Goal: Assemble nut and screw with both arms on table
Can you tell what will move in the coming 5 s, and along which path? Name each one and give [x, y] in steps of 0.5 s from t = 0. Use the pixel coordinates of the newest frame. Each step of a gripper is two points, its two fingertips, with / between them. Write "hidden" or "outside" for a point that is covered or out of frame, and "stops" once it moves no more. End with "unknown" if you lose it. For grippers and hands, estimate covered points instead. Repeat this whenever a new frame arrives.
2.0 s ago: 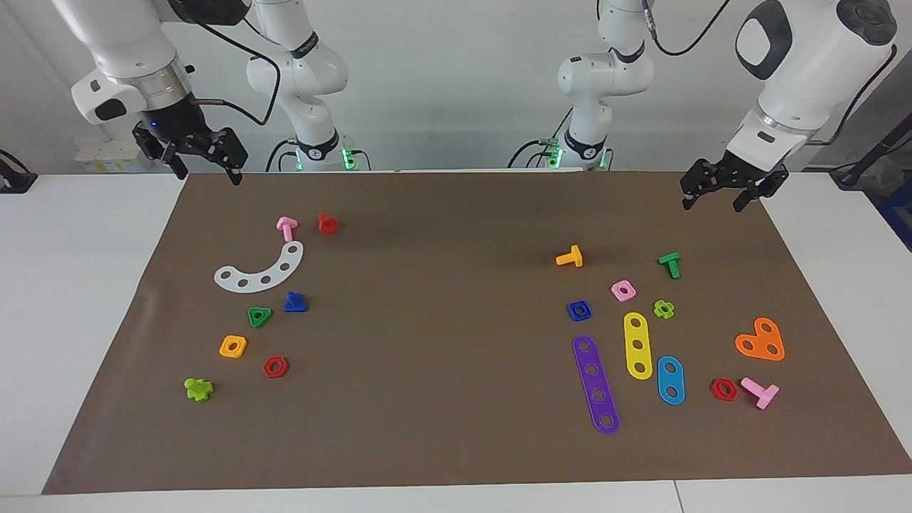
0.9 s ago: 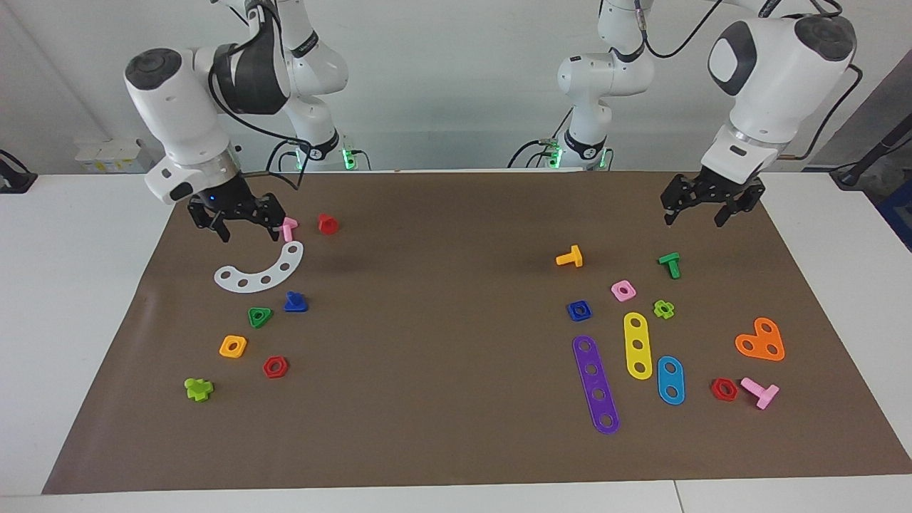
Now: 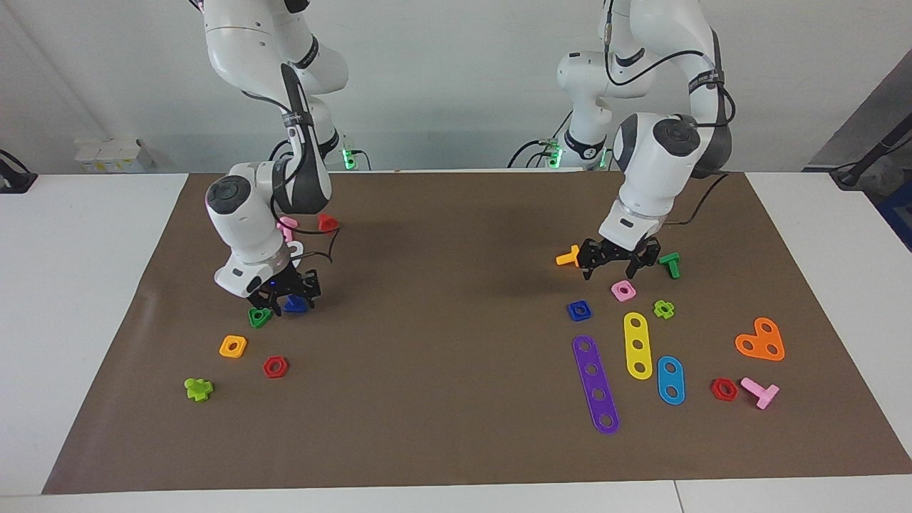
blue screw with triangular head: [295, 302] [295, 302] [295, 302] [296, 302] [321, 300] [389, 301] [451, 313] [462, 328] [466, 335] stops
blue square nut: [579, 311] [579, 311] [579, 311] [579, 311] [581, 311] [583, 312] [581, 312] [569, 314] [555, 315] [531, 317] [495, 321]
robot's left gripper: [589, 277]/[629, 275] [574, 303]/[609, 301] [568, 312]/[598, 311] [570, 313]/[595, 311] [570, 313]/[593, 312] [573, 314]/[591, 313] [577, 313]/[596, 311] [561, 316]/[580, 314] [547, 317]/[567, 314] [517, 316]/[537, 313] [482, 323]/[502, 320]
robot's right gripper: [278, 313]/[311, 306] [286, 311]/[305, 306] [288, 309]/[304, 305] [292, 307]/[300, 305] [300, 306]/[308, 304] [385, 300]/[394, 300] [460, 318]/[468, 318] [465, 332]/[474, 332] [445, 331]/[480, 331] [337, 298]/[383, 303] [208, 228]/[257, 234]

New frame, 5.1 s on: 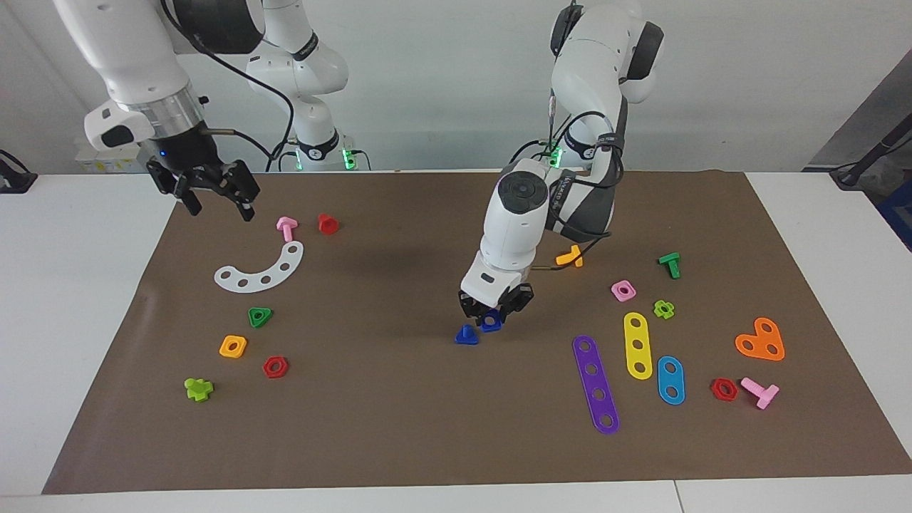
blue square nut: [489, 322] [469, 319] [466, 319] [466, 319] [466, 319] [466, 320] [466, 327] stops
robot's left gripper: [479, 323]/[499, 321] [458, 322]/[478, 320] [455, 323]/[475, 321] [455, 322]/[475, 321] [456, 321]/[476, 319] [455, 322]/[475, 320] [456, 328]/[476, 326] [456, 331]/[476, 329] [447, 332]/[486, 327] [474, 335]/[515, 328] [596, 307]/[641, 303]
robot's right gripper: [198, 211]/[247, 217] [181, 188]/[231, 193] [185, 188]/[235, 193] stops

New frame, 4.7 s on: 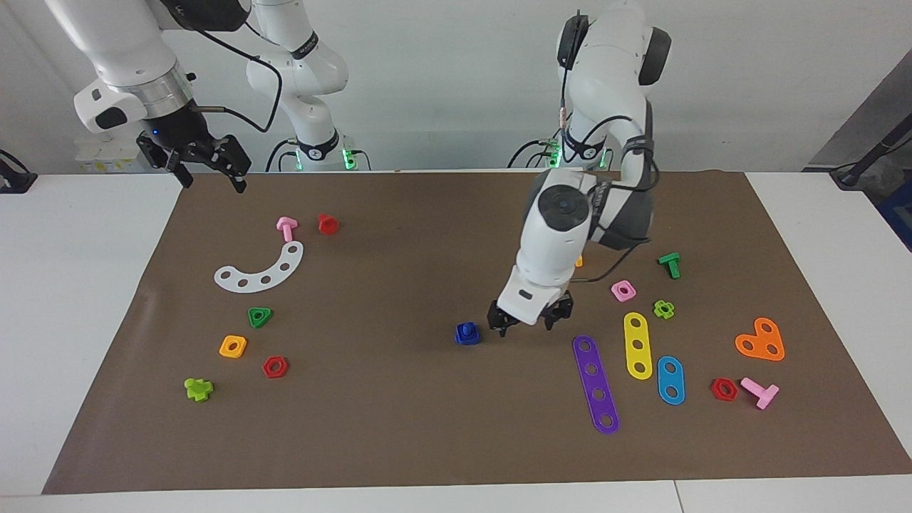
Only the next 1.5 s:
robot's left gripper: [506, 333]/[549, 326] [631, 291]/[677, 289] [689, 239]/[735, 239] [694, 208]/[743, 209]

